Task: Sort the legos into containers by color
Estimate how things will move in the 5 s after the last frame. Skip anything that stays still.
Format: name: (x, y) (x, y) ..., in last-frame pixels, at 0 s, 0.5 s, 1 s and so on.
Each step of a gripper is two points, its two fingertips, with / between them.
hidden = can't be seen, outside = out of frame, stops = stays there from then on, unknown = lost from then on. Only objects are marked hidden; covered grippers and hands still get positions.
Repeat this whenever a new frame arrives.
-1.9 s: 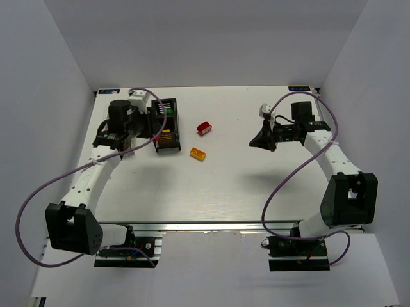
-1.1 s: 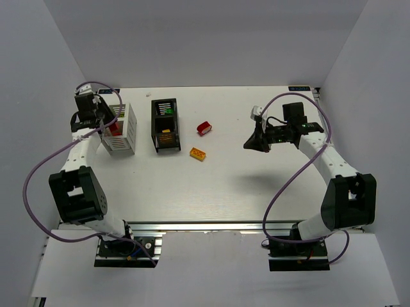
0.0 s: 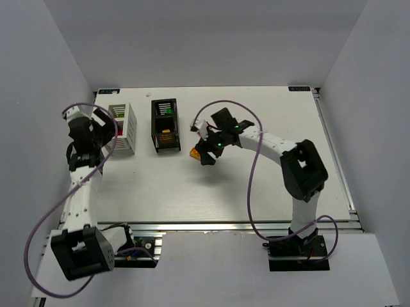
orange lego brick: (198, 154) (198, 154) (200, 156) (182, 137) (165, 120) (162, 118) (165, 132) stops
robot's left gripper: (99, 134)/(115, 122) (99, 153)/(115, 140) (104, 159)/(120, 145) (112, 162)/(127, 150) (112, 166)/(128, 153) (113, 167)/(128, 155) (113, 166)/(129, 154) (118, 162)/(128, 154) (121, 159)/(134, 149) (121, 162)/(135, 152) (129, 159)/(141, 149)
robot's right gripper: (202, 163)/(208, 151) (196, 159)/(205, 148) (202, 159)/(206, 154) (187, 132)/(189, 124) (169, 127)/(171, 120) (165, 125)/(168, 119) (162, 129)/(170, 116) (184, 114)/(187, 102) (201, 133)/(197, 116) (205, 135)/(199, 121) (205, 132)/(202, 125)

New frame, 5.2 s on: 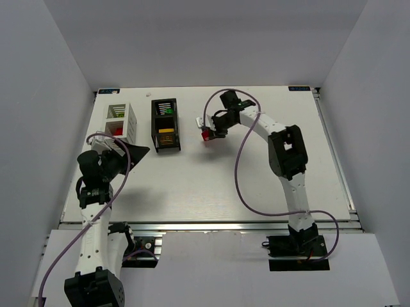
rounded red lego piece: (208, 134) (183, 152) (174, 161) (170, 166) (170, 166) (171, 164) (161, 155) (132, 131) (115, 121) (115, 125) (116, 127)
robot's left gripper: (139, 157)/(148, 148) (156, 151)/(162, 142) (166, 159)/(172, 149) (166, 162)/(170, 154) (165, 165)/(170, 158) (168, 167)/(172, 160) (169, 163)/(173, 157) (130, 121)/(137, 113) (106, 123)/(114, 116) (105, 125)/(113, 117) (100, 127)/(115, 113)
robot's right gripper: (209, 139)/(206, 132) (185, 154)/(183, 146) (175, 163)/(173, 155) (170, 170)/(168, 162) (169, 171)/(168, 162) (169, 168)/(167, 160) (170, 169)/(167, 149) (203, 149)/(207, 131) (228, 147)/(228, 147) (231, 145)/(231, 145) (231, 154)/(237, 137)

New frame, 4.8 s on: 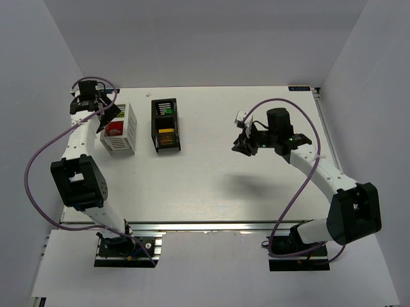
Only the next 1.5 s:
robot's left gripper: (102, 127)/(116, 115) (109, 130)/(125, 117) (144, 138)/(159, 133) (145, 140)/(160, 135)
robot's right gripper: (232, 148)/(233, 144) (239, 142)/(251, 127) (252, 126)/(270, 119) (257, 128)/(277, 123)

